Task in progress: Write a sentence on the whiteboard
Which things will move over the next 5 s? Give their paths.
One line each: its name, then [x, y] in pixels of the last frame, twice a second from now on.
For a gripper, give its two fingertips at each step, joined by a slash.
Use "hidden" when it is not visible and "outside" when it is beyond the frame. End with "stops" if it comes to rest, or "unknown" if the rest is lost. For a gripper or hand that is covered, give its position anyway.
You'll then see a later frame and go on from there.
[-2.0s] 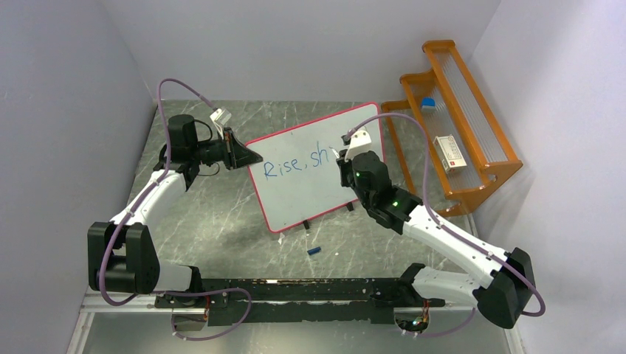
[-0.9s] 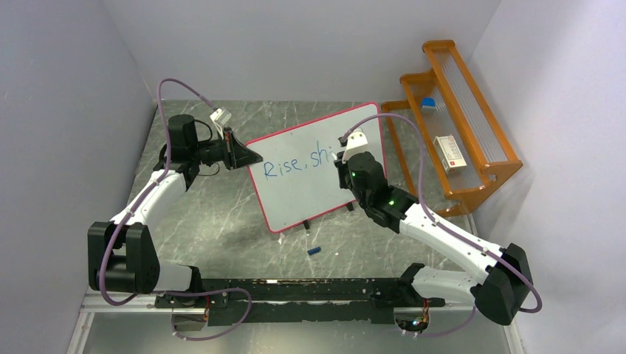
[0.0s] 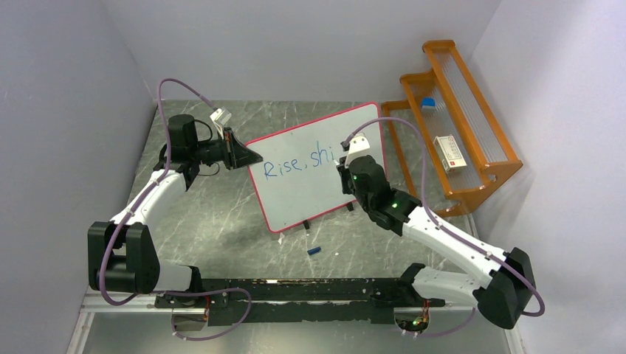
white marker pen: [342, 169] [343, 162] [342, 158] [343, 161] [344, 164] [344, 166] [344, 163] [344, 161] [345, 156] [347, 157] [350, 159]
robot's right gripper: [342, 170]/[344, 169] [344, 163]/[345, 162] [343, 158]/[345, 158] [343, 158]/[344, 157] [345, 165]/[346, 165] [346, 168]/[347, 168] [344, 165]/[346, 164] [344, 162]/[345, 162] [344, 156]/[346, 156] [349, 154]/[351, 154] [350, 160]/[352, 160]

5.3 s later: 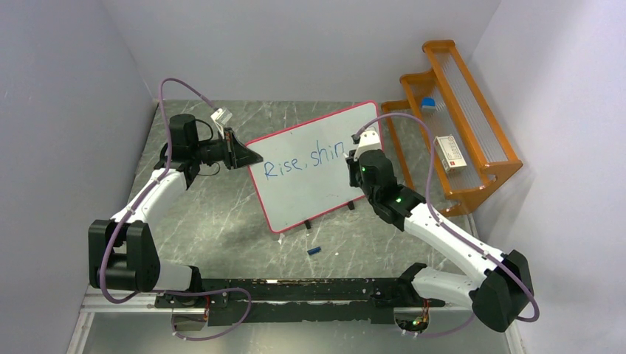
white marker pen: [351, 160] [354, 160] [355, 159] [356, 156] [358, 154] [360, 152] [359, 149] [361, 150] [359, 153] stops
robot's right gripper: [351, 163]/[352, 163] [354, 163]/[355, 163] [354, 161]/[356, 161] [354, 157]/[356, 157] [358, 156]/[360, 156] [359, 153]/[361, 153] [357, 151]/[359, 150] [359, 150]/[360, 150] [358, 155]/[359, 154] stops

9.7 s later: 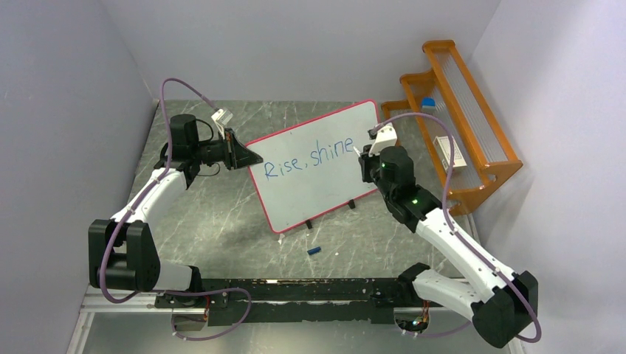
white marker pen: [363, 158] [358, 172] [339, 191] [320, 205] [308, 206] [301, 203] stops
robot's right gripper: [362, 157]/[363, 157] [360, 172]/[361, 172] [337, 193]/[338, 193] [315, 207]/[316, 206] [309, 202]/[310, 201] [303, 200]/[305, 199] [302, 200]/[303, 199] [299, 203]/[300, 202] [300, 206]/[301, 205] [305, 208]/[306, 207] [308, 204]/[310, 204]

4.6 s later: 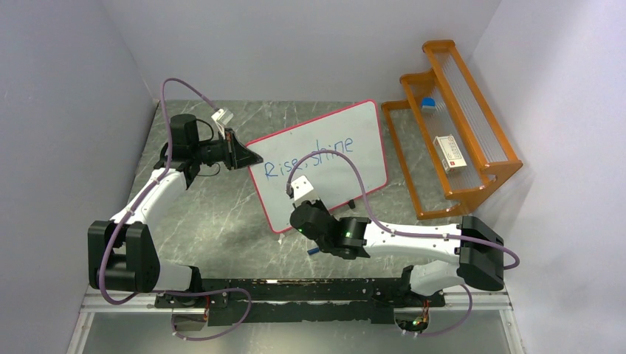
robot's right gripper: [307, 207]/[308, 206] [309, 204]/[310, 203] [307, 199]/[308, 198] [305, 196]/[306, 195] [303, 197]/[305, 196] [302, 198]/[303, 197] [305, 194]/[306, 193] [309, 195]/[310, 194] [309, 194]/[311, 194] [310, 197]/[311, 196] [312, 203]/[314, 202]

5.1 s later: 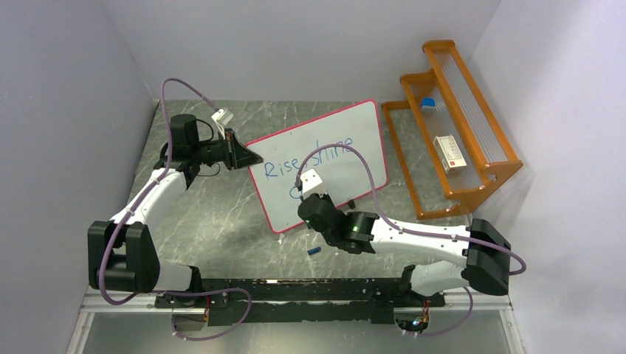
white marker pen: [305, 199] [305, 198] [305, 198] [305, 195] [307, 192] [309, 192] [311, 195] [311, 196] [316, 194] stops
robot's right gripper: [313, 203]/[314, 203] [313, 203]/[314, 202] [312, 200]/[313, 199] [310, 195]/[311, 194] [312, 193]/[314, 192] [316, 193]/[317, 193] [319, 199]/[320, 198] [319, 201]/[320, 200] [322, 198]/[323, 198] stops

